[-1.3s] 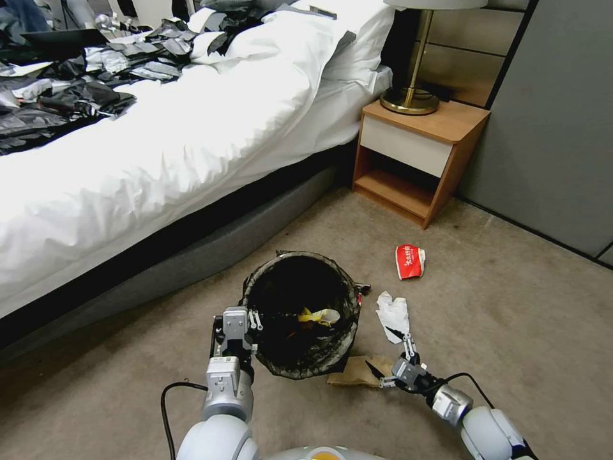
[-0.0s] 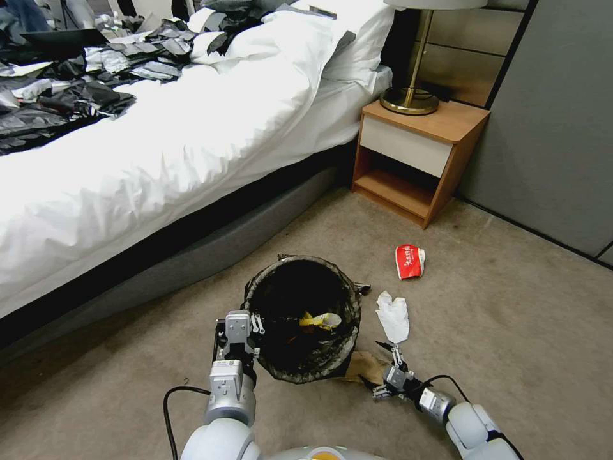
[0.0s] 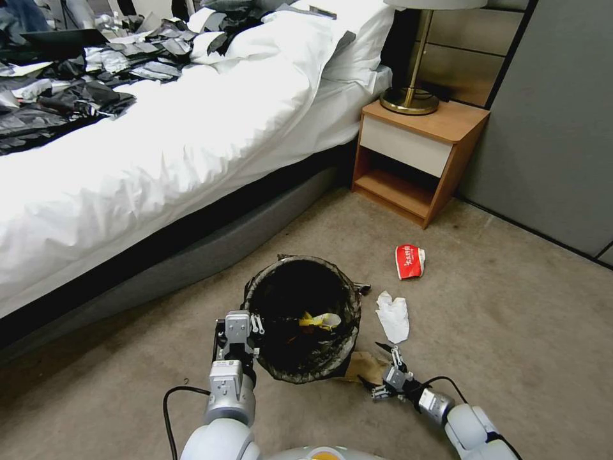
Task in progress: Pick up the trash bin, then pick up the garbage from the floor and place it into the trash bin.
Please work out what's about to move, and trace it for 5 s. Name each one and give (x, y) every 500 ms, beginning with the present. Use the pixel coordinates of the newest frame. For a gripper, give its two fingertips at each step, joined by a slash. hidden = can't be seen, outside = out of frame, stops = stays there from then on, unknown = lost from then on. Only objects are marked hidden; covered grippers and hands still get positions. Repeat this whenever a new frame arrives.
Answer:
brown paper bag: (362, 368) (363, 368) (364, 369) (365, 368) (374, 346) (393, 285) (364, 246) (310, 289) (309, 299) (317, 301) (325, 304)
robot's right gripper: (377, 344)/(360, 376) (373, 356)/(357, 381) (367, 363)/(359, 376) (365, 369)/(363, 372) (369, 345)/(369, 346) (396, 311)/(395, 311) (410, 247)/(409, 247) (317, 297)/(316, 298) (312, 303)/(311, 304) (316, 307)/(299, 323) (330, 300)/(295, 334)

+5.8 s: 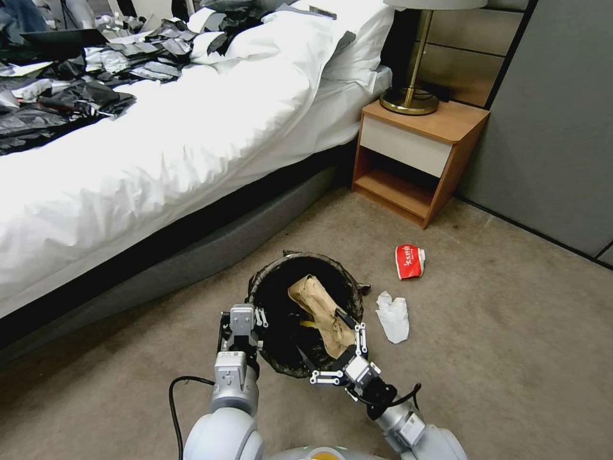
brown paper bag: (323, 315) (325, 337) (331, 338) (330, 326) (328, 313) (321, 319) (296, 326) (294, 329) (288, 333) stops
robot's right gripper: (333, 310)/(298, 346) (336, 336)/(304, 375) (343, 343)/(310, 382) (339, 301)/(302, 338) (334, 289)/(297, 324) (321, 314)/(287, 352) (325, 339)/(296, 381) (321, 341)/(292, 386) (351, 298)/(309, 333) (435, 293)/(382, 305) (480, 305)/(425, 304)

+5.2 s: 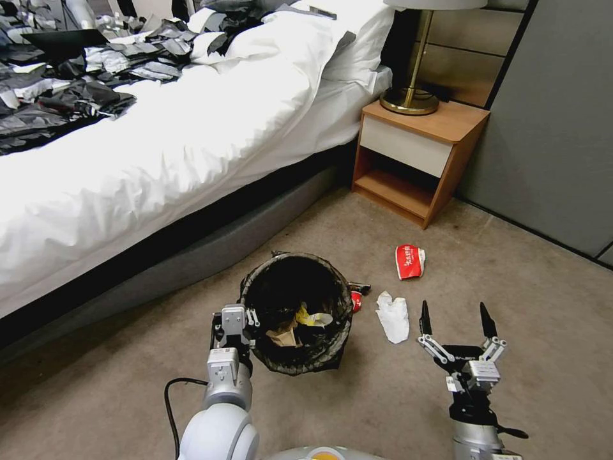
black lined trash bin: (296, 313) (297, 313) (300, 315) (301, 317) (302, 319) stops
white crumpled tissue: (393, 317) (393, 317) (393, 317) (393, 317) (393, 317) (393, 317) (393, 316) (393, 314) (394, 311) (377, 299) (350, 280)
robot's left gripper: (245, 293)/(245, 293) (246, 292)/(246, 292) (248, 293)/(248, 293) (249, 295)/(249, 295) (251, 298)/(251, 298) (251, 298)/(251, 298) stops
robot's right gripper: (481, 305)/(426, 304) (485, 284)/(430, 283) (455, 223)/(408, 221) (417, 242)/(382, 241) (407, 285)/(375, 287) (407, 314)/(377, 317) (407, 323)/(380, 325) (406, 323)/(389, 324) (403, 325)/(398, 325) (402, 323)/(402, 323) (398, 261)/(398, 261)

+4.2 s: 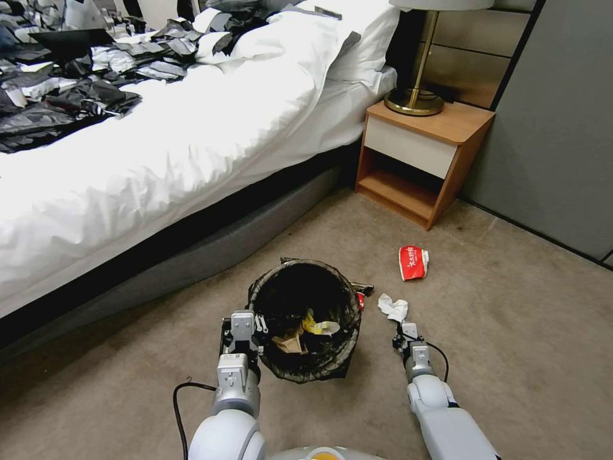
white crumpled tissue: (394, 310) (366, 291) (339, 272) (311, 266) (292, 304) (309, 318) (314, 318) (306, 316) (295, 315) (291, 315) (289, 314)
robot's right gripper: (401, 325)/(401, 325) (403, 315)/(403, 315) (380, 243)/(380, 243) (314, 282)/(314, 282) (296, 321)/(296, 321) (312, 318)/(301, 328) (323, 312)/(295, 338) (328, 308)/(295, 339) (340, 291)/(303, 320) (427, 255)/(375, 262) (455, 287)/(405, 286)

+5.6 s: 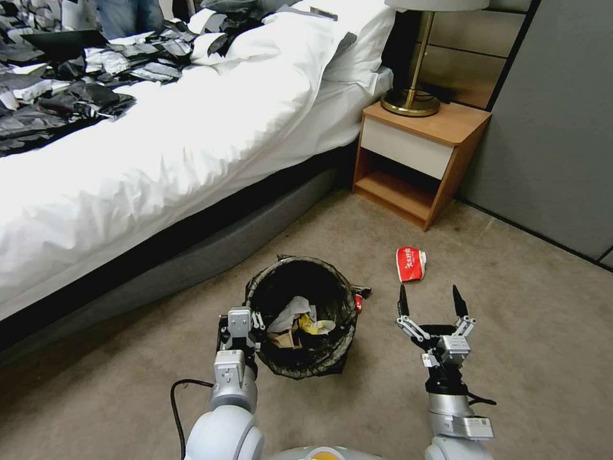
black lined trash bin: (301, 317) (301, 317) (302, 317) (300, 314) (297, 309) stops
brown paper bag: (284, 338) (283, 336) (283, 333) (280, 330) (277, 326) stops
white crumpled tissue: (290, 314) (291, 313) (291, 311) (289, 308) (286, 304) stops
torn red and white paper cup: (346, 307) (347, 328) (348, 349) (348, 349) (348, 349) (348, 349) (348, 349) (348, 349) (348, 345) (349, 339) (349, 336)
dark snack wrapper: (356, 291) (357, 310) (358, 330) (358, 330) (358, 330) (358, 330) (358, 330) (358, 330) (358, 327) (357, 321) (357, 318)
robot's left gripper: (250, 295)/(250, 295) (251, 295)/(251, 295) (251, 295)/(251, 295) (250, 294)/(250, 294) (245, 288)/(245, 288) stops
robot's right gripper: (453, 287)/(404, 287) (452, 285)/(403, 286) (451, 282)/(401, 284) (450, 278)/(401, 280) (445, 268)/(396, 270) (415, 281)/(374, 281) (375, 327)/(341, 333) (366, 348)/(335, 358) (371, 345)/(340, 355) (365, 342)/(346, 349) (360, 343)/(354, 345)

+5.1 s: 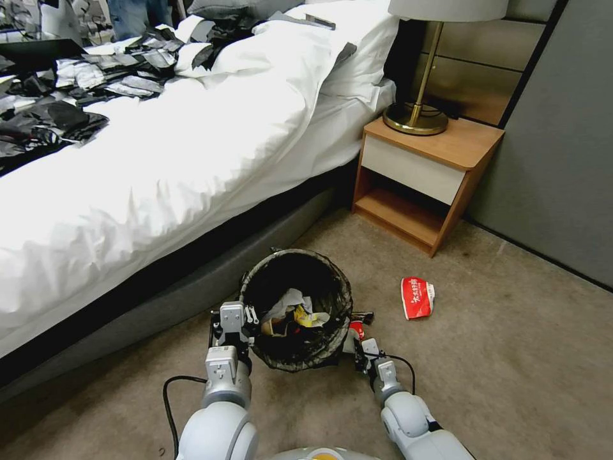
torn red and white paper cup: (349, 335) (351, 333) (366, 316) (366, 292) (316, 286) (285, 286) (285, 296) (285, 314) (284, 323) (281, 322) (277, 320)
robot's right gripper: (359, 343)/(356, 344) (359, 342)/(359, 342) (371, 333)/(371, 333) (400, 287)/(400, 287) (378, 225)/(378, 225) (311, 290)/(311, 290) (315, 300)/(315, 300) (325, 297)/(306, 308) (338, 295)/(299, 318) (394, 243)/(340, 257) (452, 265)/(395, 265)

